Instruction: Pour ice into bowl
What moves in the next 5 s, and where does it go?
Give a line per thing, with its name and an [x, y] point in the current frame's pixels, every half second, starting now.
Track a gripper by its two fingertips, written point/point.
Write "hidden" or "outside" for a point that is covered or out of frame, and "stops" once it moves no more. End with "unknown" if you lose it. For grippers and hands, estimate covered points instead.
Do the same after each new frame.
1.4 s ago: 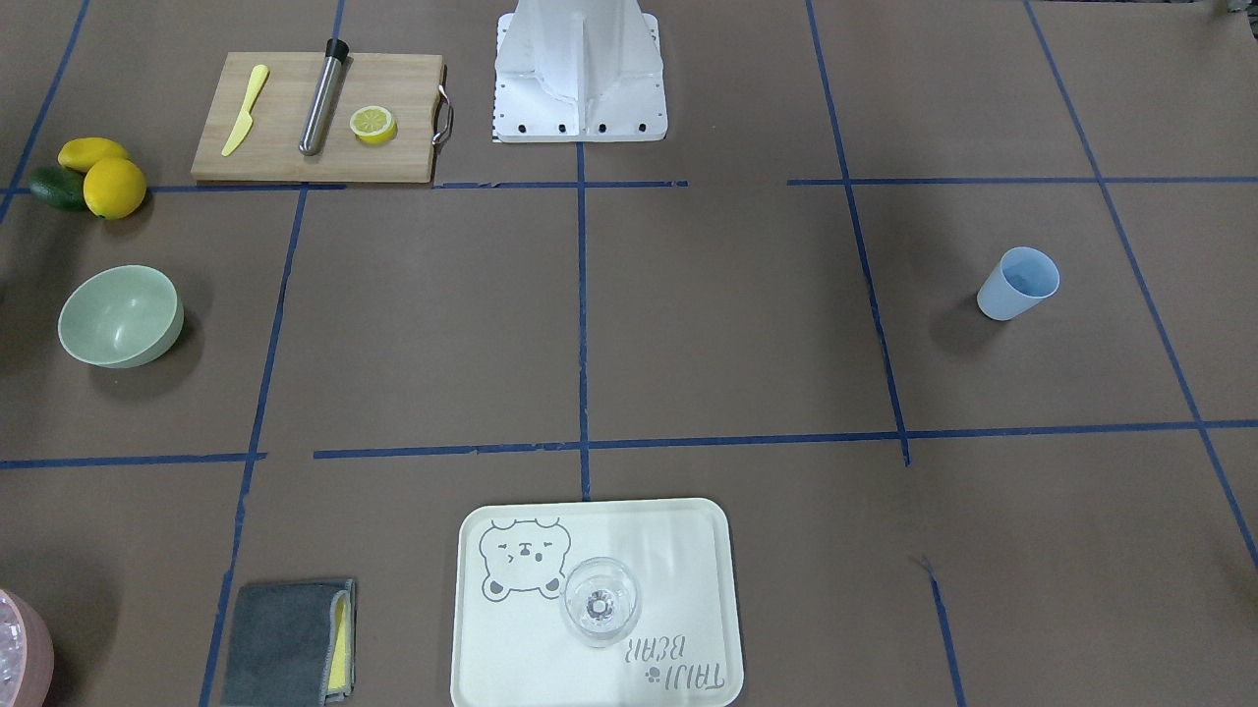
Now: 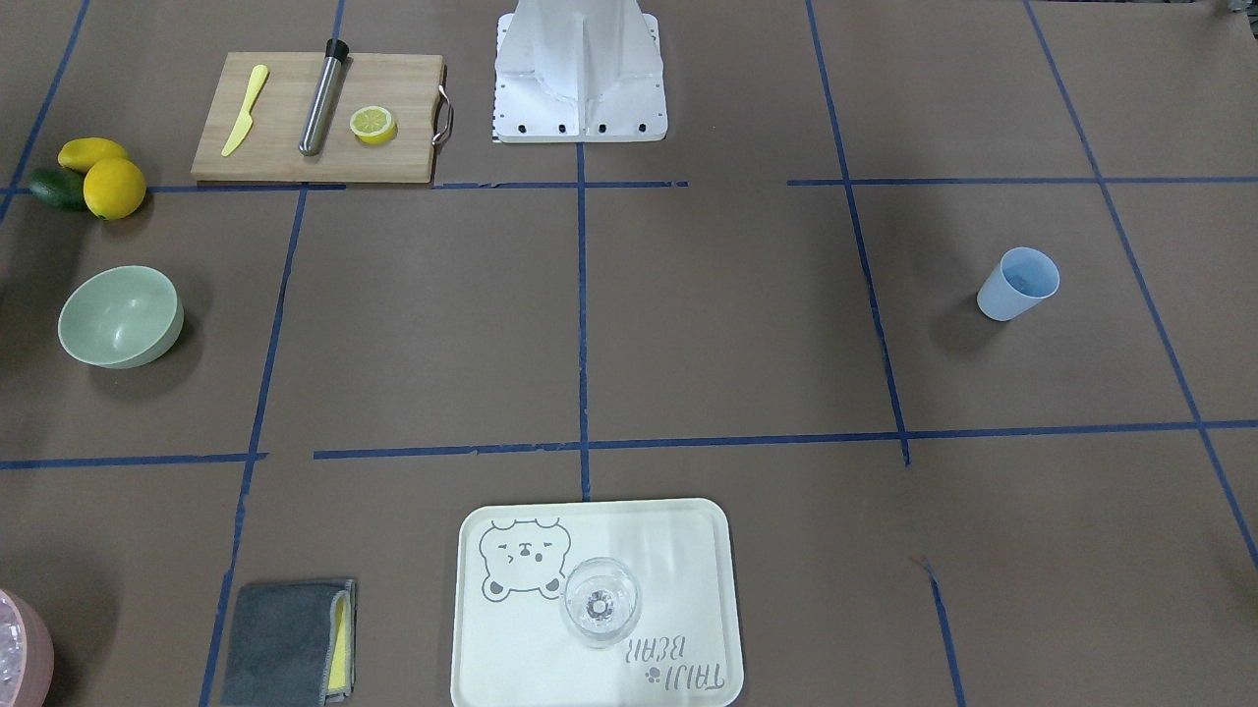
green bowl: [120, 316] [120, 316] [120, 316] [120, 316] [247, 297] [394, 280] [562, 275] [647, 281] [651, 295] [655, 306] [655, 306]
robot's left gripper: outside outside outside outside outside outside outside outside outside/[1234, 245] outside/[1191, 254] [1178, 296]/[1102, 269]
robot's right gripper: outside [66, 316]/outside [107, 325]/[40, 337] [97, 333]/[65, 339] [133, 327]/[130, 327] [379, 285]/[376, 285] [573, 258]/[570, 258] [606, 298]/[603, 298] [608, 304]/[604, 304] [609, 282]/[562, 281] [508, 265]/[448, 263]

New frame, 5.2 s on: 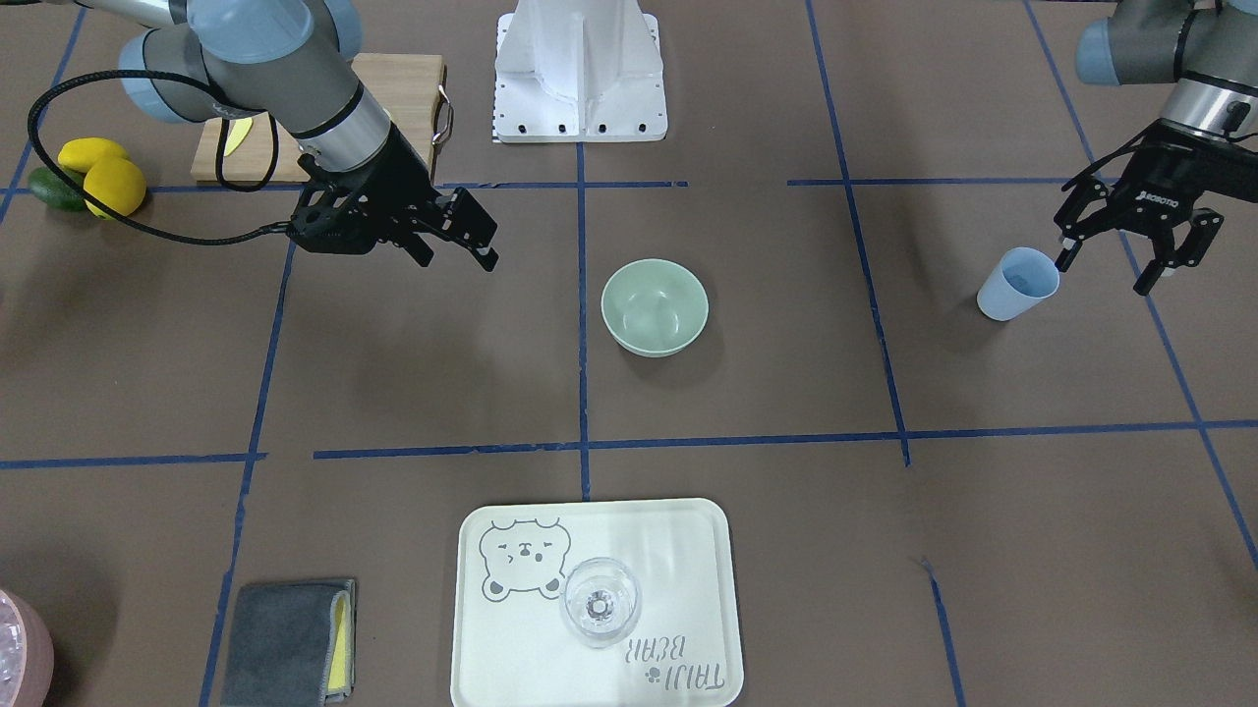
robot's left gripper: [1139, 293]/[1064, 270] [1124, 256]/[1053, 240] [1122, 244]/[1055, 237] [1096, 237]/[1030, 231] [1068, 243]/[1003, 238] [1054, 253]/[990, 250] [1040, 262]/[978, 259] [1058, 273]/[994, 273] [1066, 291]/[1002, 293] [1061, 298]/[997, 301] [1061, 304]/[996, 307]
robot's right gripper: [491, 264]/[432, 261] [478, 267]/[419, 263] [473, 267]/[414, 262] [463, 264]/[404, 259] [457, 262]/[399, 257] [447, 251]/[389, 247] stops

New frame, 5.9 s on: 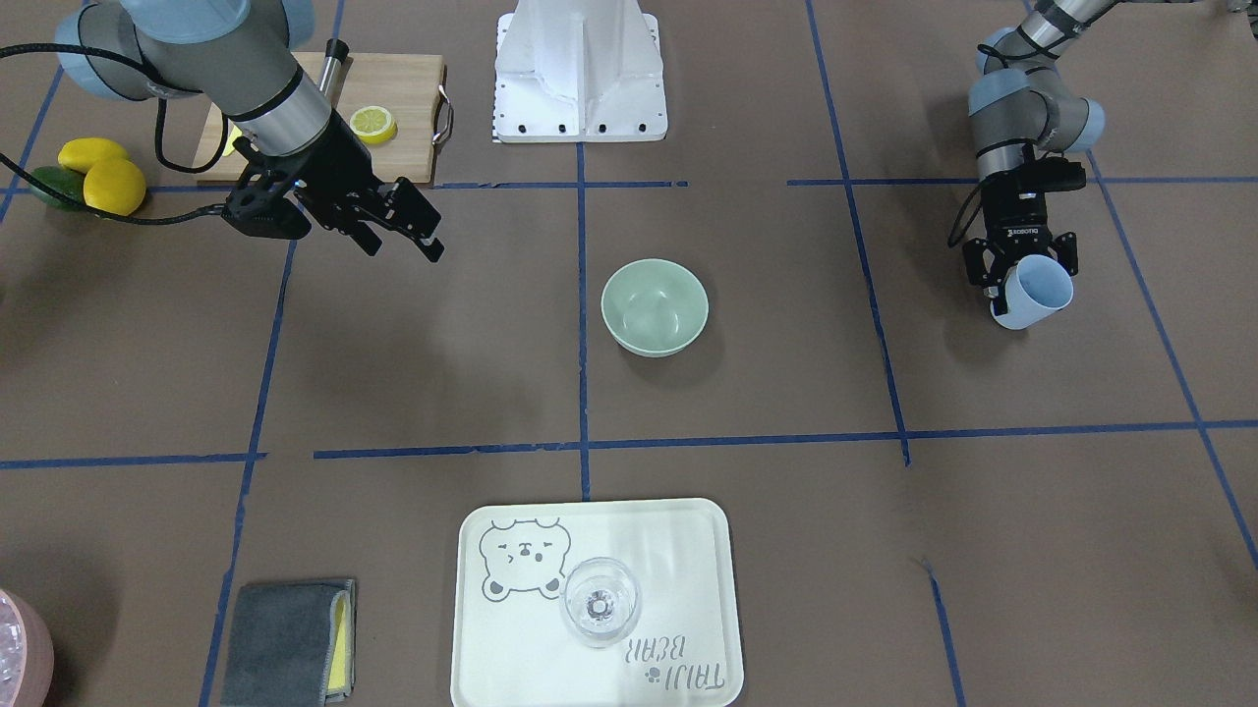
light blue cup: [1032, 293] [940, 303] [861, 296] [784, 286] [745, 285] [729, 287] [713, 290] [710, 285] [711, 278] [720, 278] [731, 280]
ice cubes: hidden [926, 306] hidden hidden hidden hidden hidden hidden [655, 316] stops
robot's left gripper: [1053, 315]/[1003, 318] [968, 331]/[912, 327] [869, 332]/[809, 323] [798, 316]/[743, 314] [752, 309]/[718, 312] [712, 302]/[705, 312] [703, 303]/[720, 315] [705, 300]/[733, 312] [700, 291]/[730, 304] [720, 281]/[729, 300] [749, 290]/[728, 306]
robot's right gripper: [436, 256]/[379, 250] [418, 256]/[362, 249] [385, 259]/[330, 249] [352, 263]/[298, 250] [341, 264]/[288, 250] [338, 260]/[284, 246] [332, 256]/[279, 242] [326, 257]/[274, 242] [322, 259]/[270, 244] [316, 263]/[263, 247] [309, 267]/[257, 251]

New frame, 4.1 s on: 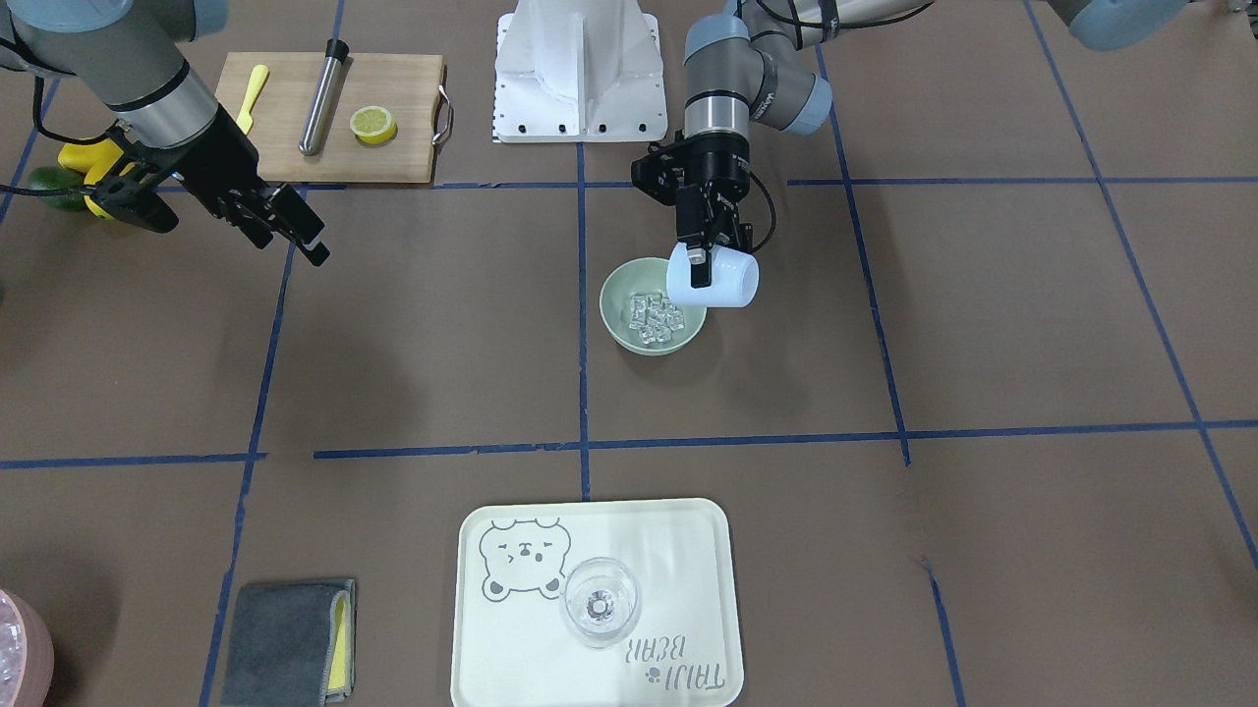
light blue cup: [712, 277] [722, 278] [733, 280] [783, 278] [878, 273] [963, 270] [1011, 277] [1033, 281] stops
robot's left gripper: [700, 288]/[728, 302] [727, 282]/[731, 301] [753, 294]/[725, 307] [779, 310]/[728, 311] [880, 303]/[825, 304] [988, 293]/[936, 298] [1048, 300]/[998, 306] [1056, 302]/[1007, 308] [1054, 305]/[1005, 311] stops

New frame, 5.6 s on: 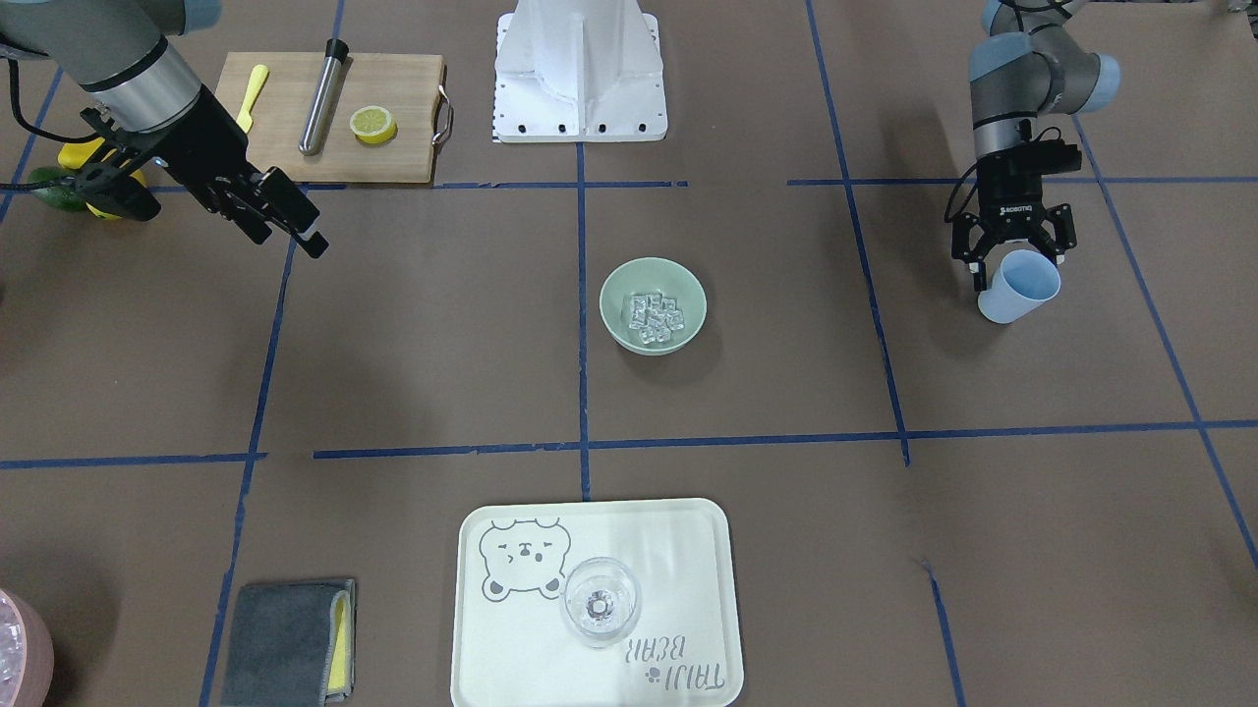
green bowl: [655, 306] [655, 306] [655, 306] [655, 306] [655, 306] [655, 306] [655, 306] [655, 306] [598, 299] [513, 287] [409, 278]
ice cubes: [655, 316] [655, 316] [655, 316] [655, 316] [655, 316] [655, 316] [655, 316] [655, 316] [603, 309] [525, 298] [427, 290]
robot's left gripper: [1047, 289]/[981, 294] [1029, 273]/[962, 271] [998, 248]/[934, 236] [1035, 241]/[971, 221] [1135, 246]/[1065, 221] [1241, 253]/[1156, 231] outside/[1218, 271] stops
robot's right gripper: [320, 252]/[268, 240] [322, 247]/[270, 235] [320, 244]/[268, 233] [358, 234]/[305, 227] [454, 211]/[397, 209] [557, 234]/[496, 228] [620, 297]/[559, 285] [636, 310]/[578, 300] [621, 300]/[613, 298] [548, 267]/[546, 267] [376, 284]/[373, 284]

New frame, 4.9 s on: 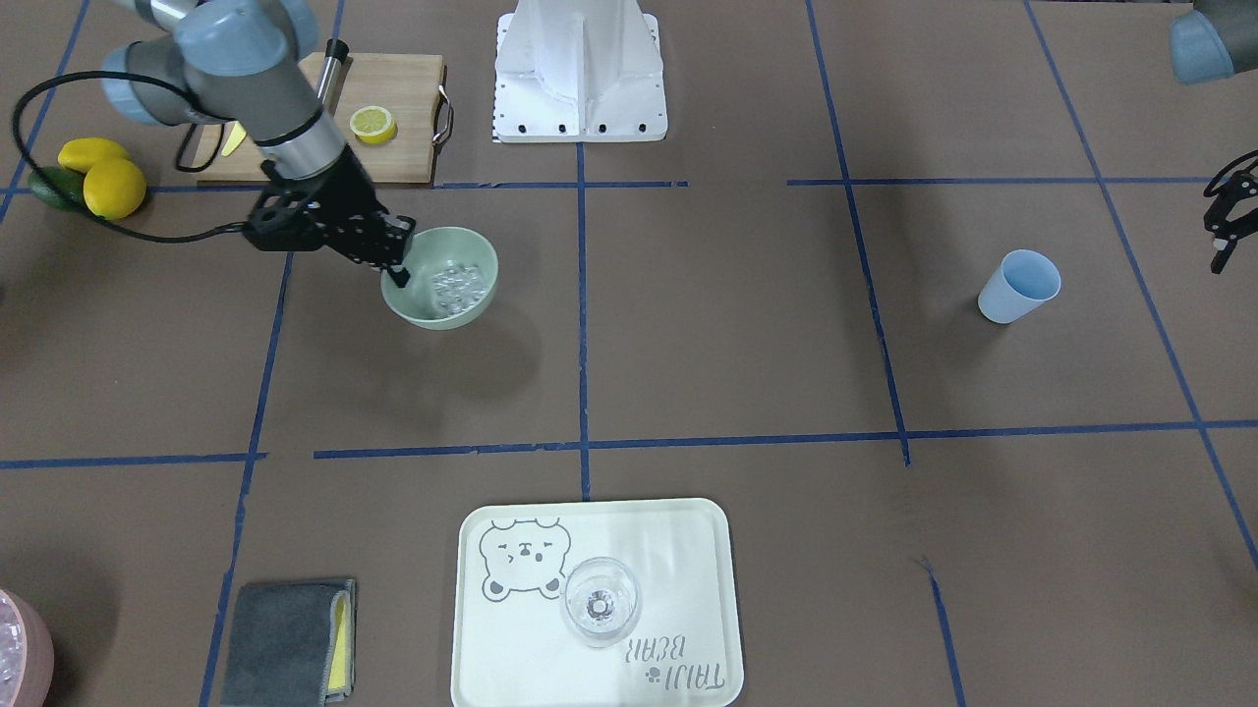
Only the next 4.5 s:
green bowl: [438, 277] [203, 287] [153, 304] [138, 319] [162, 322] [174, 324] stops
ice cubes: [456, 289] [223, 297] [173, 313] [159, 327] [181, 330] [190, 334] stops
robot's left gripper: outside/[1220, 271] outside/[1220, 269] outside/[1222, 265] outside/[1223, 264] outside/[1226, 264] outside/[1228, 263] outside/[1229, 264] outside/[1225, 266] outside/[1252, 284] outside/[1241, 251]
robot's right gripper: [403, 282]/[400, 282] [150, 298]/[148, 299] [80, 312]/[78, 312] [109, 329]/[107, 329] [135, 331]/[132, 331] [147, 331]/[135, 332] [134, 319]/[92, 323] [4, 301]/outside outside outside

